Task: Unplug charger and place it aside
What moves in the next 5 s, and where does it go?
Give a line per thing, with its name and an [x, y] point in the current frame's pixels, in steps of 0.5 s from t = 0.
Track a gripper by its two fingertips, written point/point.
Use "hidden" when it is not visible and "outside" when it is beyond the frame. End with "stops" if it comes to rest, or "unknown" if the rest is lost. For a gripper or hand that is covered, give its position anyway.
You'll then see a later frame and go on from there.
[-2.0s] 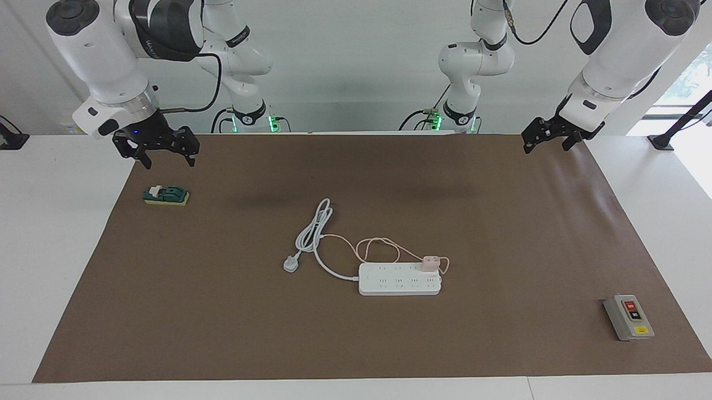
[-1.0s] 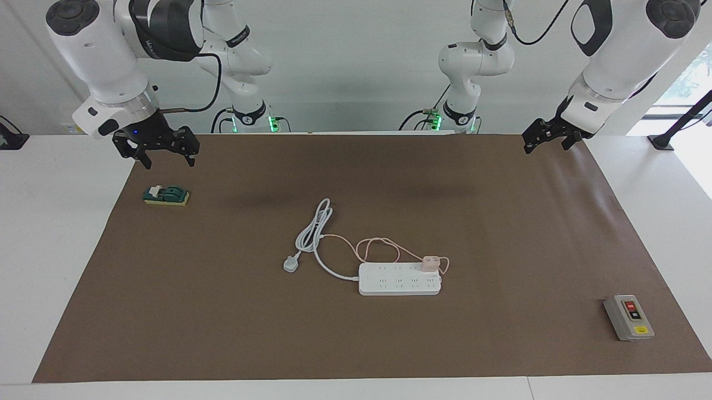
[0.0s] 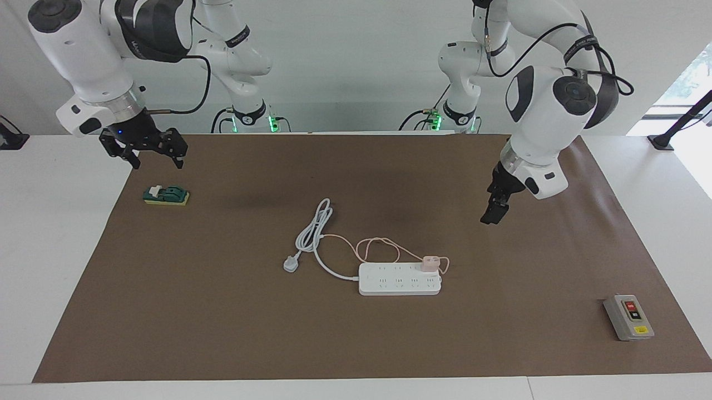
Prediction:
robot's left gripper: [486, 223]/[491, 195] [455, 257]/[452, 226] [443, 279]/[439, 249] [434, 279]/[431, 250] [431, 271]/[430, 264] stops
robot's right gripper: [140, 166]/[179, 166] [160, 167]/[187, 182] [243, 185]/[251, 211] [295, 216]/[298, 245] [329, 249]/[330, 281] [355, 246]/[360, 277] [368, 256]/[374, 286] [371, 257]/[378, 287] [372, 260]/[378, 289] [375, 262]/[382, 291] [376, 264]/[382, 293]

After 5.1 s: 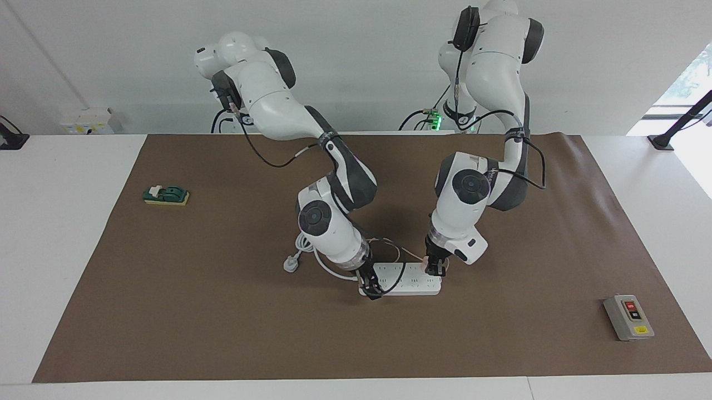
pink charger with cable: [431, 263] [431, 263] [439, 258] [494, 244] [572, 226] [564, 225] [526, 233] stops
robot's left gripper: [431, 268]/[431, 267] [431, 268]/[431, 267] [433, 265]/[433, 264] [476, 251]/[476, 250] [572, 226]/[572, 226] [566, 230]/[566, 230] [543, 237]/[550, 222] [550, 199]/[570, 183] [528, 165]/[560, 156] [522, 161]/[557, 158] [520, 163]/[555, 161]
robot's right gripper: [376, 264]/[382, 293] [376, 266]/[382, 295] [376, 267]/[382, 295] [376, 267]/[382, 295] [375, 261]/[381, 291] [319, 244]/[332, 273] [220, 221]/[248, 236] [171, 179]/[208, 182] [164, 172]/[202, 173] stops

